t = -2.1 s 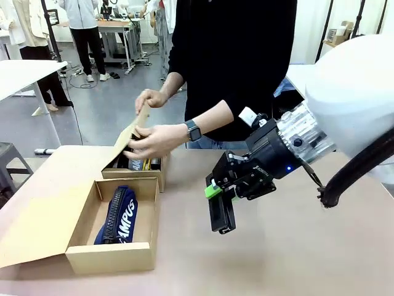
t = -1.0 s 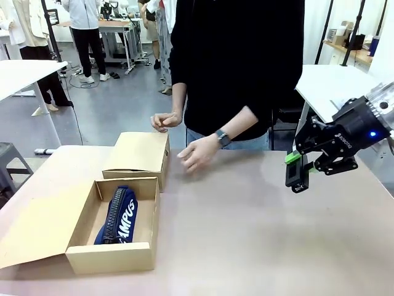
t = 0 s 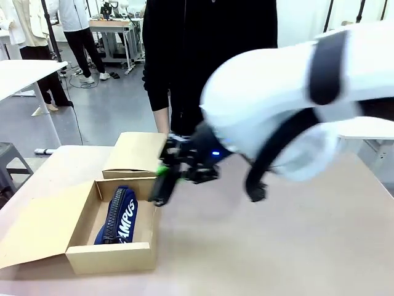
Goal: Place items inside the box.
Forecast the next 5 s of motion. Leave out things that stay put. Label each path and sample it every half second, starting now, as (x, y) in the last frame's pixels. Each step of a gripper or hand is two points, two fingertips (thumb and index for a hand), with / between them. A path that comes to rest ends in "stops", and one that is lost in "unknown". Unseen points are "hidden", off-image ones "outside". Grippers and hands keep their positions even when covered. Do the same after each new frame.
black stapler: (165, 183) (140, 203) (130, 212) (141, 219) (148, 223) stops
hand on the left: (169, 147)/(165, 155) (167, 147)/(163, 155) outside outside outside outside (199, 152)/(195, 160) (199, 152)/(194, 160) stops
hand on the right: outside (254, 157)/(256, 165) (255, 154)/(257, 164) (261, 156)/(263, 165) (273, 156)/(274, 165) (276, 157)/(276, 166) (273, 155)/(273, 165) (271, 154)/(271, 164) stops
robot's right gripper: (168, 182)/(154, 172) (142, 202)/(127, 198) (131, 201)/(116, 198) (138, 198)/(113, 191) (146, 192)/(113, 182) (165, 181)/(134, 168) (275, 169)/(263, 140) (368, 177)/(378, 141) (363, 176)/(372, 141) stops

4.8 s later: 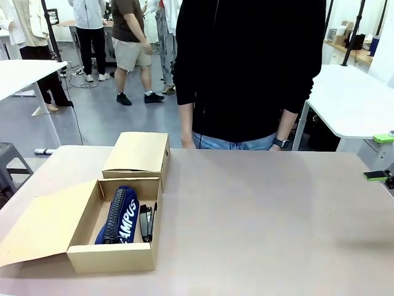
robot's left gripper: outside outside/(21, 135) outside/(22, 136) outside/(22, 136) outside/(21, 138) (8, 200)/(28, 171) outside/(2, 198) outside/(3, 219) outside/(12, 223) (6, 255)/(30, 231) (7, 258)/(34, 234)

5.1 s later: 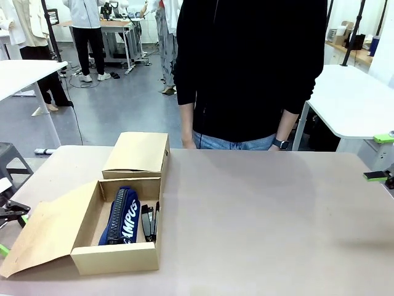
black stapler: (150, 223) (150, 223) (150, 223) (151, 223) (160, 223) (170, 224) (170, 224) (170, 224) hidden hidden hidden
cardboard box with hinged lid: (95, 227) (94, 227) (94, 226) (95, 226) (100, 226) (104, 223) (111, 219) (132, 220) (142, 227) stops
blue zippered pencil case: (122, 220) (122, 220) (123, 220) (124, 220) (131, 220) (141, 221) (141, 221) (141, 221) hidden hidden hidden
robot's left gripper: (6, 258)/(32, 234) outside/(21, 233) outside/(22, 235) (5, 261)/(31, 236) (27, 261)/(52, 237) (27, 244)/(54, 219) (45, 215)/(68, 187) (123, 180)/(132, 153) (170, 218)/(172, 191) (173, 215)/(175, 190) (96, 155)/(109, 154)

